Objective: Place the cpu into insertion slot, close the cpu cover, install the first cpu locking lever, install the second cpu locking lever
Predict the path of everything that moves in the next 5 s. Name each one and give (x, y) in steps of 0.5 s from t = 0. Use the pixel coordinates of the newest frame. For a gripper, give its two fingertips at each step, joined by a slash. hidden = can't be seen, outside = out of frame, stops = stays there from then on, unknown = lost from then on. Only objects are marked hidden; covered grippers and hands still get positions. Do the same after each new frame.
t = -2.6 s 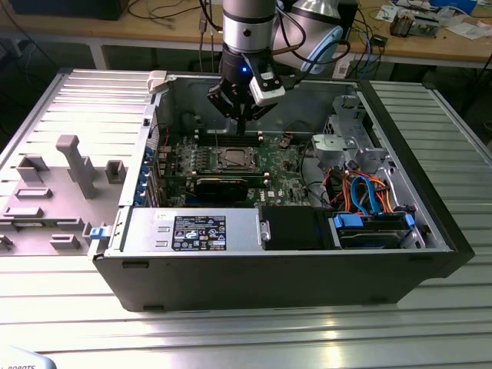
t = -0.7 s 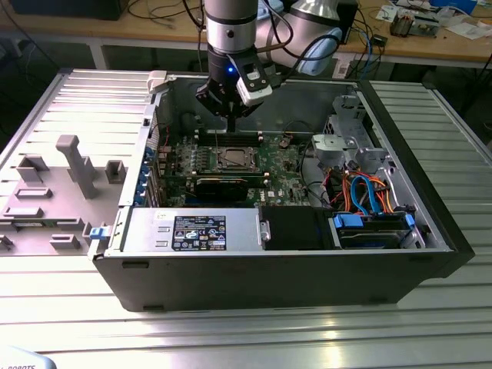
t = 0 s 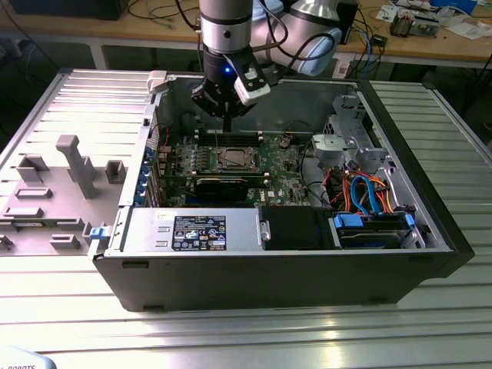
gripper: (226, 138)/(226, 138) (218, 139)/(218, 139) (215, 140)/(215, 140) (213, 142)/(212, 142) (210, 142)/(210, 142) (207, 141)/(207, 141) (207, 141)/(207, 141) (207, 141)/(207, 141) (207, 139)/(207, 139) stops

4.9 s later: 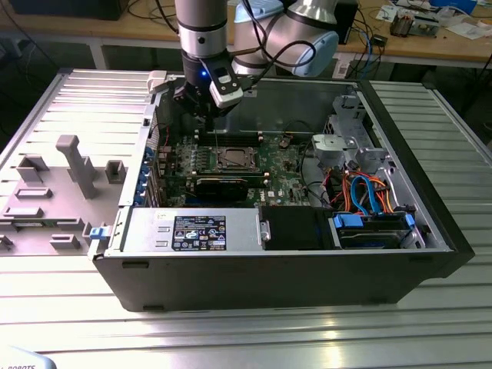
metal CPU locking lever: (216, 138) (225, 138) (230, 139) stops
gripper: (209, 137)/(209, 137) (216, 137)/(215, 137) (216, 137)/(216, 137) (217, 137)/(216, 137) (217, 137)/(216, 137) (218, 139)/(218, 139) (220, 139)/(220, 139) (221, 140)/(221, 140) (224, 140)/(224, 140) (225, 141)/(225, 141) (228, 141)/(228, 141)

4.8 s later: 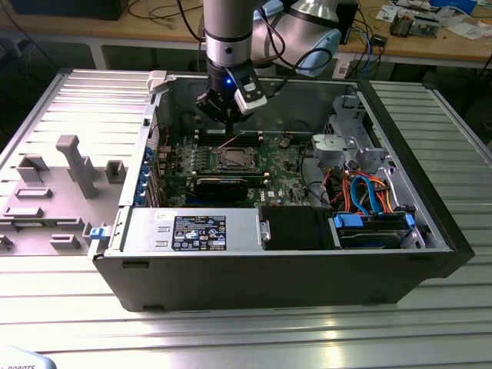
gripper: (228, 141)/(228, 141) (229, 140)/(228, 140) (229, 141)/(229, 141) (231, 142)/(231, 142) (234, 142)/(234, 142) (236, 144)/(235, 144) (238, 145)/(238, 145) stops

